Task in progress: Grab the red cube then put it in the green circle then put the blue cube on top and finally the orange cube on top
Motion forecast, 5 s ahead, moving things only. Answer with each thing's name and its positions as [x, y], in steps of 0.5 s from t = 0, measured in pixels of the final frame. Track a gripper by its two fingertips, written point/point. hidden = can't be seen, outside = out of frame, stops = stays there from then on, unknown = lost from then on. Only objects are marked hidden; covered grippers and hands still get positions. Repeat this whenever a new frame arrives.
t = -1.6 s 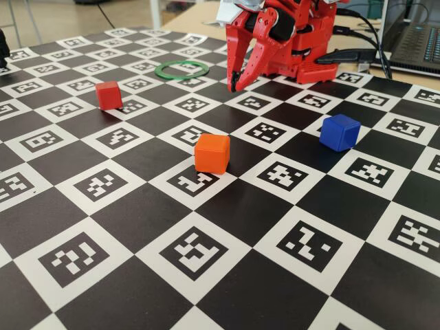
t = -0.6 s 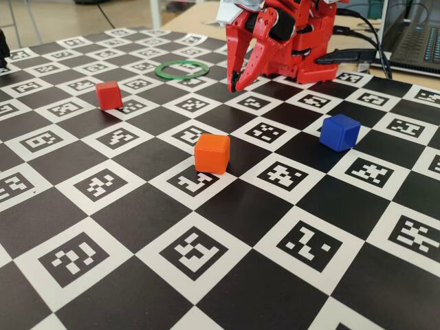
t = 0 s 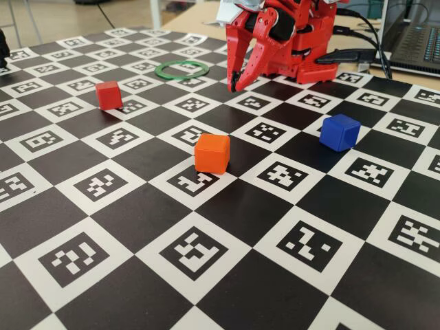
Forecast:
red robot gripper: [236, 91]/[231, 91] [236, 91]/[231, 91] [236, 91]/[231, 91] [236, 88]/[231, 89] [230, 66]/[226, 67] [196, 14]/[198, 16] [143, 21]/[170, 22] [91, 28]/[141, 29] [58, 49]/[123, 47] [74, 90]/[132, 81] [74, 106]/[131, 97]

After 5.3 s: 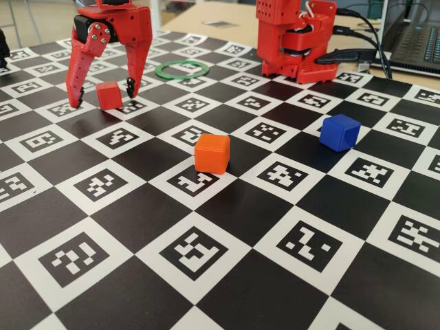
red cube: [109, 96] [109, 96] [109, 96] [109, 96] [108, 96] [108, 96] [110, 84] [133, 31] [161, 23] [176, 29] [181, 45]
red robot gripper: [75, 108]/[131, 98] [76, 110]/[132, 100] [78, 111]/[132, 100] [75, 110]/[132, 101] [65, 103]/[127, 99] [72, 99]/[123, 97] [93, 89]/[125, 85] [118, 36]/[146, 32] [148, 28]/[171, 22] [165, 35]/[185, 28] [171, 51]/[190, 44]

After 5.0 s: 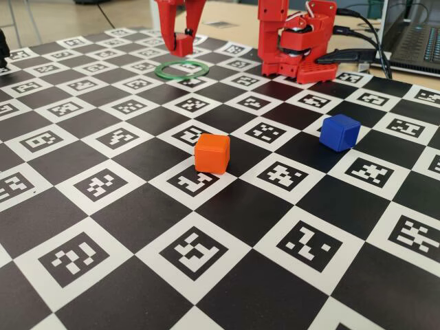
red cube: [181, 45] [183, 49] [185, 54] [181, 54] [182, 55] [181, 56] [179, 58] [179, 59] [180, 60] stops
red robot gripper: [171, 51]/[190, 44] [173, 55]/[191, 48] [175, 59]/[193, 53] [171, 60]/[189, 53] [172, 60]/[190, 54] [170, 62]/[189, 55] [169, 63]/[188, 56] [169, 64]/[188, 57] [170, 65]/[188, 58] [173, 67]/[190, 59] [166, 63]/[192, 55]

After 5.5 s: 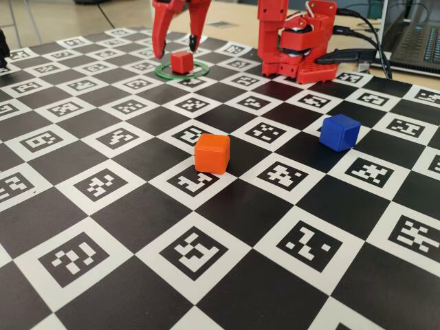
red robot gripper: [159, 58]/[193, 51] [131, 21]/[175, 20] [132, 14]/[197, 16] [229, 32]/[285, 31] [307, 46]/[355, 43] [332, 72]/[373, 66] [330, 109]/[366, 97] [320, 140]/[358, 122] [314, 151]/[355, 131] [308, 150]/[355, 132] [318, 151]/[365, 136]

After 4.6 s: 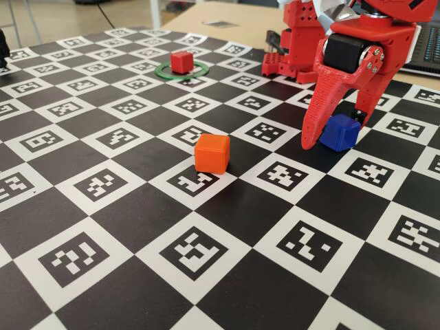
blue cube: [340, 133] [340, 133] [338, 133] [336, 134] [333, 134] [331, 128] [280, 90] [217, 45] [155, 0] [174, 2] [177, 10]
red robot gripper: [307, 149]/[355, 132] [320, 152]/[367, 138] [313, 152]/[359, 138] [310, 153]/[353, 137] [312, 153]/[347, 135] [316, 145]/[341, 129] [266, 104]/[289, 91] [204, 54]/[226, 45] [142, 5]/[164, 0] [163, 10]/[181, 3] [167, 20]/[185, 12]

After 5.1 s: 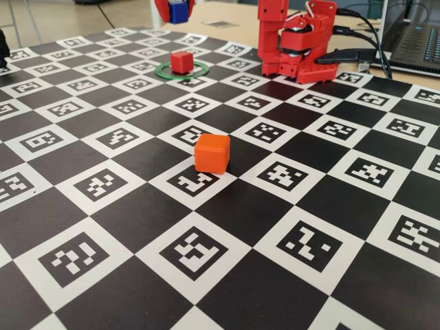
blue cube: [177, 12] [179, 25] [177, 28] [179, 32] [180, 36] [181, 38] [181, 41] stops
red robot gripper: [167, 23]/[186, 14] [169, 36]/[186, 27] [167, 39]/[184, 30] [170, 42]/[186, 34] [171, 46]/[188, 38] [172, 47]/[188, 39] [172, 50]/[189, 43] [175, 54]/[191, 45] [172, 55]/[191, 46] [170, 55]/[192, 46] [167, 56]/[192, 46]

